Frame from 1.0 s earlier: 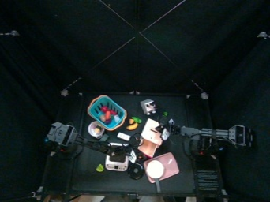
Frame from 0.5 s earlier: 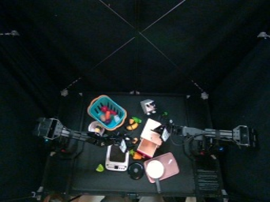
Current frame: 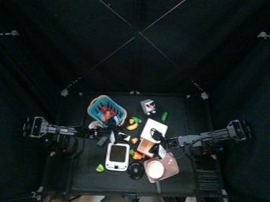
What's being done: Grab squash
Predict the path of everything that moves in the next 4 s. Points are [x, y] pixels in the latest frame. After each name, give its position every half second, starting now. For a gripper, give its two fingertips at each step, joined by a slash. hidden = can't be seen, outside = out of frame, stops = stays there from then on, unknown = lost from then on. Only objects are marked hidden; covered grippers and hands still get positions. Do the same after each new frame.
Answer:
robot's left gripper: [126, 130]/[128, 137] [123, 130]/[125, 138] [122, 130]/[124, 138] stops
robot's right gripper: [150, 151]/[150, 150] [148, 153]/[149, 152] [137, 158]/[139, 155] [133, 166]/[136, 157] [134, 165]/[137, 155] [134, 164]/[137, 154] [133, 161]/[136, 151] stops

